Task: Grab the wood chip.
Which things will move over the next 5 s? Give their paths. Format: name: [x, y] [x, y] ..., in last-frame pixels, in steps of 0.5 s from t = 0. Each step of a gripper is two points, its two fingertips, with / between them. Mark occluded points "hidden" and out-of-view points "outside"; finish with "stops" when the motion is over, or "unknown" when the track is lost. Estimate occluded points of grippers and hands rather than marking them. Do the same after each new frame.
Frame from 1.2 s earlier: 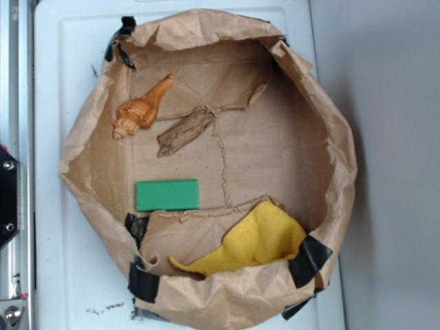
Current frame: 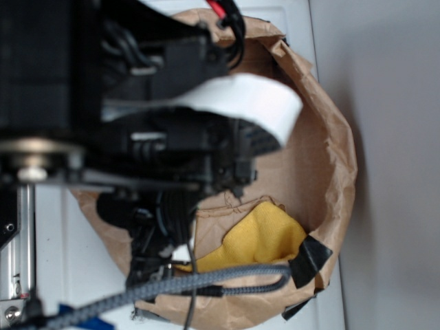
robot's right gripper: [186, 128]/[177, 221] [189, 126]/[179, 219] [201, 108]/[214, 181] [176, 97]/[218, 149] [198, 87]/[233, 139] [194, 89]/[224, 142] [173, 96]/[197, 150] [167, 113]/[188, 166] [172, 120]/[186, 154] [170, 120]/[182, 145] [168, 125]/[180, 151]

